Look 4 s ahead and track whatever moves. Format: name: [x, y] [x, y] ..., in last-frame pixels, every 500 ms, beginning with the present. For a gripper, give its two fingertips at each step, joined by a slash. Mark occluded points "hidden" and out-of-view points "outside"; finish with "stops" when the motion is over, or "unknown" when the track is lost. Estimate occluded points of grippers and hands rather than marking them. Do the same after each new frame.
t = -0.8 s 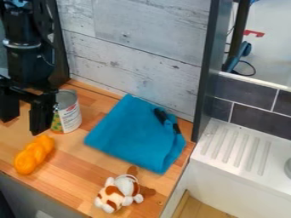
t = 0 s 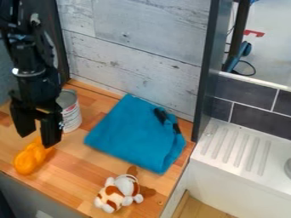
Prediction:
orange toy croissant: [34, 154] [34, 154] [34, 155] [41, 157] [53, 161] [65, 165] [68, 171] [69, 178] [70, 182]
black robot gripper: [28, 135]/[49, 147] [25, 143]/[47, 154] [23, 151]/[45, 161] [29, 157]/[52, 167] [42, 160]/[64, 172] [54, 163]/[76, 177] [58, 169]/[80, 182] [59, 174]/[81, 187] [60, 178]/[82, 190]

